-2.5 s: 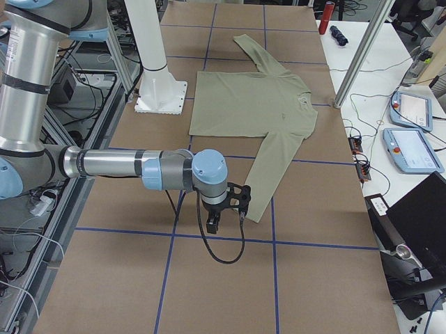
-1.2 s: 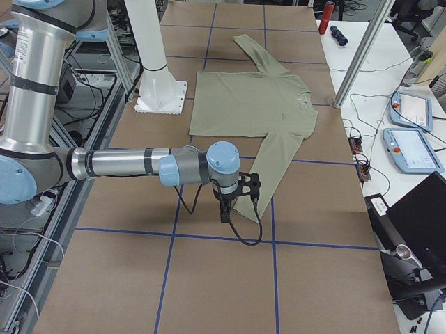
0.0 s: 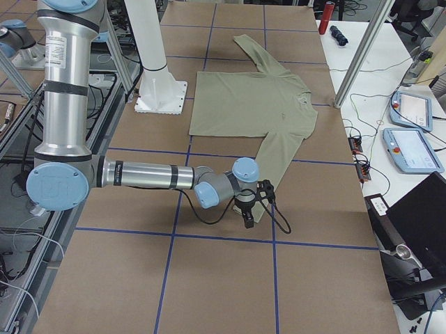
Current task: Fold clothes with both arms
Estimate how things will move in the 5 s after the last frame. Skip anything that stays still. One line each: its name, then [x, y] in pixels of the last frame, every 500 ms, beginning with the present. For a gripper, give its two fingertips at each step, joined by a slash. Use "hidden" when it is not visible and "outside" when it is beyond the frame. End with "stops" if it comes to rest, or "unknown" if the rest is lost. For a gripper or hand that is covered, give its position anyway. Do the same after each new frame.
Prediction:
robot's right gripper: [242, 206]/[247, 225] [241, 204]/[248, 223] [240, 205]/[246, 223] [244, 206]/[251, 224] [243, 209]/[249, 227] [242, 208]/[248, 226] [243, 211]/[245, 217] [243, 209]/[245, 216] [248, 205]/[248, 205] [253, 179]/[253, 179] [262, 137]/[262, 138]

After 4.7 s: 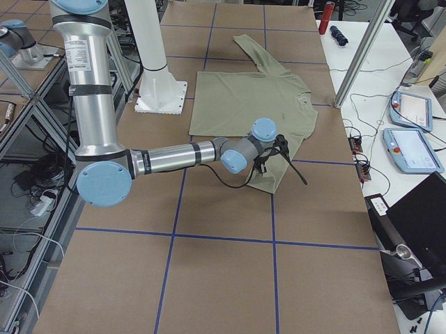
olive green long-sleeved shirt: [257, 109] [257, 106] [256, 103] [254, 101] stops
robot's left gripper: outside/[252, 4] outside/[252, 4] outside/[252, 4] outside/[252, 5] outside/[252, 5] outside/[251, 5] outside/[252, 5] [257, 0]/[253, 6] [257, 2]/[254, 7] [256, 13]/[255, 18] [249, 21]/[250, 26]
robot's right gripper: [257, 165]/[257, 166] [264, 123]/[264, 123] [271, 90]/[271, 91] [272, 67]/[272, 67] [261, 61]/[261, 61] [258, 66]/[259, 67] [260, 69]/[260, 69] [252, 64]/[254, 68] [249, 58]/[253, 69] [246, 61]/[249, 72] [249, 81]/[250, 92]

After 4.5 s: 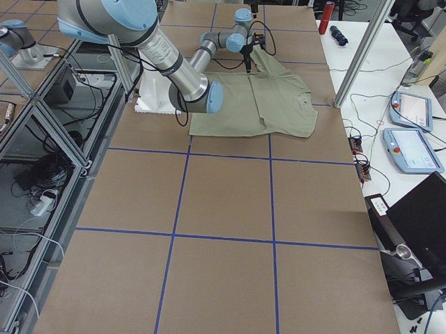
robot's left gripper: [256, 13]/[254, 19] [248, 21]/[249, 26] [243, 29]/[245, 34] [241, 31]/[242, 37] [239, 32]/[241, 39] [239, 33]/[241, 39] [239, 34]/[241, 39] [240, 36]/[241, 38] [240, 37]/[240, 37] [241, 37]/[241, 37] [247, 40]/[247, 40]
robot's right gripper: [246, 62]/[248, 73] [250, 82]/[250, 94] [253, 107]/[255, 120] [251, 117]/[254, 130] [250, 118]/[253, 131] [250, 118]/[253, 131] [250, 118]/[253, 131] [251, 117]/[254, 130] [251, 117]/[254, 130] [253, 118]/[255, 131] [251, 125]/[254, 139]

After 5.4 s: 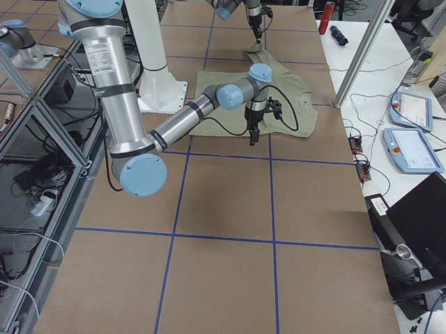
robot's left gripper: [258, 44]/[258, 44] [274, 52]/[274, 52] [279, 72]/[279, 72] [260, 100]/[261, 100] [250, 112]/[252, 113] [241, 110]/[250, 114] [235, 89]/[241, 94] [228, 64]/[229, 70] [226, 56]/[226, 63] stops
robot's right gripper: [249, 131]/[252, 145] [247, 140]/[251, 155] [247, 153]/[251, 169] [248, 157]/[252, 174] [250, 157]/[254, 174] [252, 156]/[256, 173] [250, 153]/[253, 170] [235, 145]/[235, 161] [213, 129]/[211, 144] [200, 125]/[198, 139] [198, 122]/[196, 135]

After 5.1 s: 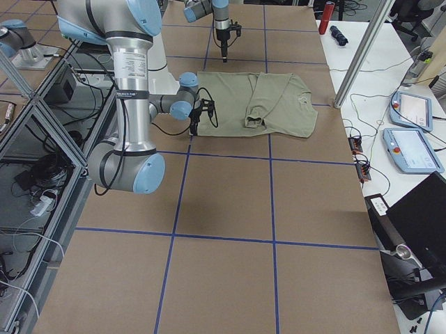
robot's left gripper: [226, 56]/[225, 63] [226, 56]/[225, 63] [226, 56]/[225, 63] [225, 56]/[225, 63] [225, 57]/[225, 64] [219, 59]/[219, 66] [206, 67]/[207, 75] [202, 69]/[203, 77] [201, 72]/[202, 77] [201, 74]/[201, 76] [200, 72]/[200, 72]
robot's right gripper: [198, 122]/[196, 135] [197, 125]/[195, 137] [197, 127]/[195, 138] [196, 131]/[195, 135] [196, 132]/[196, 132] [196, 128]/[196, 129] [196, 127]/[196, 128] stops

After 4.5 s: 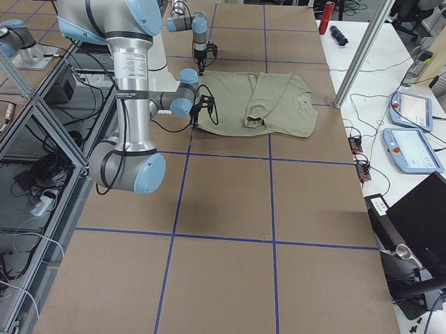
olive green long-sleeved shirt: [254, 104] [249, 102] [245, 101] [241, 100] [246, 101] [252, 102] [256, 103] [259, 103] [261, 102] stops
robot's left gripper: [201, 74]/[201, 76] [199, 71]/[199, 71] [196, 63]/[196, 63] [189, 55]/[189, 56] [195, 52]/[195, 52] [213, 48]/[213, 49] [229, 49]/[229, 49] [247, 50]/[248, 50] [257, 58]/[257, 58] [265, 62]/[266, 63] [271, 64]/[272, 65]
robot's right gripper: [196, 126]/[196, 126] [197, 124]/[197, 124] [193, 119]/[193, 119] [180, 109]/[180, 109] [190, 102]/[190, 102] [210, 102]/[210, 102] [233, 101]/[233, 102] [250, 102]/[250, 103] [268, 108]/[268, 109] [278, 118]/[278, 118] [281, 122]/[281, 122]

